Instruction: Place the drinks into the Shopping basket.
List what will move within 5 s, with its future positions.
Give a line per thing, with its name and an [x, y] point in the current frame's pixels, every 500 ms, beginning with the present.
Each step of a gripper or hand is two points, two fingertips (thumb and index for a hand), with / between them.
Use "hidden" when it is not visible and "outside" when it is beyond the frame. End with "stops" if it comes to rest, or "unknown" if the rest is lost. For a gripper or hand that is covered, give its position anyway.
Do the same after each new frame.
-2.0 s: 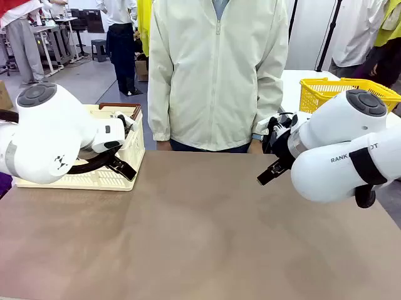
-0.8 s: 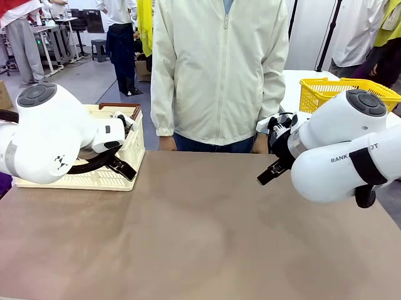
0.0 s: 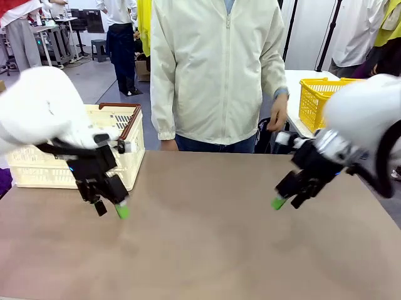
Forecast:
blue Pocari Sweat can: hidden [353, 111] [353, 88] [348, 73] [238, 114] [227, 119] [280, 161] [333, 203] stops
hand on the left: [178, 156]/[172, 163] [178, 157]/[172, 164] [180, 157]/[174, 164] [183, 157]/[177, 164] [227, 119]/[232, 135] [222, 118]/[222, 133] [195, 133]/[193, 142] [169, 149]/[164, 150] [169, 149]/[164, 151] outside outside
hand on the right: [270, 126]/[270, 131] [351, 83]/[364, 84] [351, 73]/[364, 65] [343, 66]/[360, 52] [241, 97]/[247, 118] [235, 112]/[224, 133] [276, 157]/[285, 168] [316, 201]/[346, 202] [297, 168]/[318, 168] [276, 154]/[291, 155] [254, 154]/[265, 158]
robot's left gripper: [124, 215]/[105, 213] [19, 106]/[25, 140] outside outside stops
robot's right gripper: [295, 205]/[276, 204] [386, 165]/[399, 133] outside outside outside outside outside outside outside outside outside

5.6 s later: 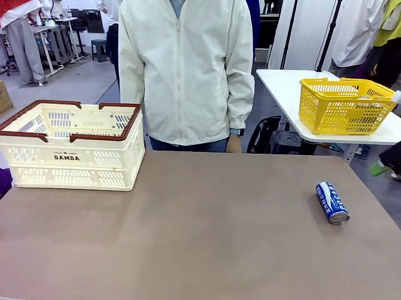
blue Pocari Sweat can: [333, 203] [333, 203] [333, 203] [333, 203] [333, 203] [337, 200] [362, 184] [395, 164] [358, 168] [259, 173] [210, 208]
green soda can: hidden hidden hidden hidden hidden [327, 81] [252, 114] [201, 120] [201, 126] [203, 136] [195, 155]
hand on the left: outside outside outside [186, 153]/[180, 161] [185, 152]/[179, 160] [191, 149]/[187, 157] [200, 132]/[200, 142] [200, 109]/[205, 126] [200, 114]/[205, 132] [202, 122]/[206, 142] [198, 140]/[194, 161]
hand on the right: [228, 154]/[234, 161] [267, 135]/[276, 141] [316, 112]/[329, 116] [356, 96]/[371, 97] [349, 86]/[362, 79] [319, 77]/[332, 70] [254, 110]/[263, 115] [218, 125]/[218, 134] [254, 152]/[259, 157] [250, 152]/[255, 158] outside
robot's right gripper: [397, 173]/[373, 171] [390, 171]/[362, 173] [362, 194]/[331, 195] [355, 211]/[326, 209] [345, 218]/[322, 215] [340, 219]/[328, 217] [371, 195]/[358, 194] outside/[390, 191] [358, 189]/[349, 190] [260, 199]/[257, 206] [221, 228]/[219, 241]

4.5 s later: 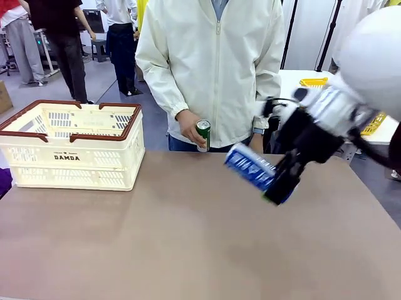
blue Pocari Sweat can: [259, 173] [210, 208] [260, 183] [361, 146] [353, 166] [248, 196] [184, 252] [177, 244] [175, 247] [175, 249] [175, 250]
green soda can: [203, 136] [195, 155] [195, 169] stops
hand on the left: [202, 122]/[206, 142] [198, 140]/[194, 161] [195, 150]/[192, 165] [179, 146]/[176, 151] [157, 150]/[152, 156] [152, 150]/[147, 157] [148, 149]/[143, 156] [150, 150]/[145, 156] [160, 150]/[155, 157] [189, 152]/[183, 159] [196, 152]/[191, 160]
hand on the right: [250, 152]/[255, 158] outside outside [240, 151]/[246, 158] [231, 151]/[237, 158] [226, 151]/[231, 157] outside outside outside outside outside
robot's right gripper: [260, 199]/[257, 206] [221, 228]/[219, 241] [246, 209]/[245, 219] [381, 169]/[377, 170] [372, 178]/[368, 180] [244, 228]/[242, 237] [193, 266]/[194, 277] [185, 256]/[185, 267] [185, 245]/[184, 263] [187, 239]/[186, 265] [185, 239]/[184, 266]

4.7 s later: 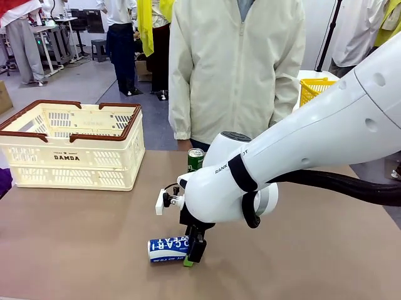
hand on the left: [192, 152]/[187, 160] [199, 152]/[194, 159] [192, 149]/[187, 157] [187, 150]/[182, 157] [185, 151]/[180, 158] stops
robot's left gripper: outside outside outside outside outside outside outside outside [42, 140]/[31, 168] [173, 222]/[145, 208] [198, 235]/[168, 216]
robot's right gripper: [187, 239]/[186, 265] [184, 239]/[183, 266] [184, 242]/[184, 269] [183, 235]/[184, 261] [228, 208]/[227, 222] [341, 176]/[350, 156] [400, 170]/outside [383, 173]/[400, 144] stops

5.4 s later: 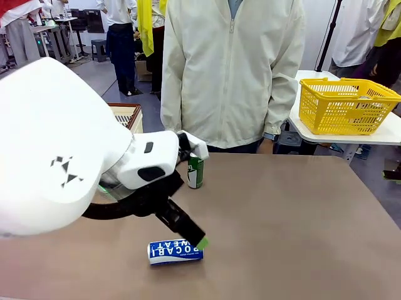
blue Pocari Sweat can: [175, 251] [175, 251] [175, 251] [175, 251] [176, 256] [178, 262] [178, 261] [175, 245] [154, 190] [109, 102] [87, 108]
robot's left gripper: [203, 245]/[179, 220] [164, 253]/[173, 223] [167, 251]/[177, 219] [176, 252]/[179, 221] [177, 281]/[181, 248] [173, 280]/[176, 248] [176, 281]/[178, 254] [177, 276]/[178, 261] [162, 218]/[159, 208] [113, 105]/[105, 102] [97, 123]/[85, 121]

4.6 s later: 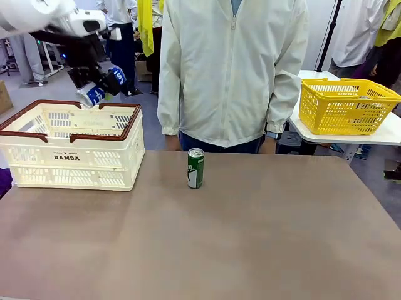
blue Pocari Sweat can: [101, 87] [84, 114] [90, 121] [95, 130] [96, 147] [96, 165] [98, 169] [99, 169] [112, 169] [119, 169] [119, 169]
blue Pocari Sweat can: [362, 112] [362, 112] [362, 112] [362, 112] [362, 112] [362, 112] [357, 94] [358, 54] [273, 86] [222, 101] [222, 93]
hand on the left: [180, 150]/[175, 157] [180, 149]/[175, 157] [180, 150]/[174, 157] [180, 150]/[174, 158] [181, 153]/[175, 161] [181, 155]/[175, 163] [181, 154]/[175, 162] [187, 149]/[182, 156] [209, 114]/[210, 125] [221, 91]/[226, 103] [219, 86]/[226, 97]
hand on the right: [260, 152]/[265, 159] [260, 152]/[265, 159] [260, 152]/[266, 156] [269, 146]/[276, 149] [314, 122]/[324, 123] [360, 98]/[371, 97] [355, 89]/[367, 78] [351, 46]/[369, 33] [271, 78]/[282, 78] [224, 94]/[226, 105] [227, 88]/[216, 106]
robot's left gripper: [112, 104]/[104, 101] [95, 125]/[84, 123] [99, 125]/[87, 124] [104, 138]/[93, 137] [103, 157]/[92, 156] [103, 160]/[91, 159] [102, 137]/[77, 133] [55, 110]/[36, 113] outside outside outside

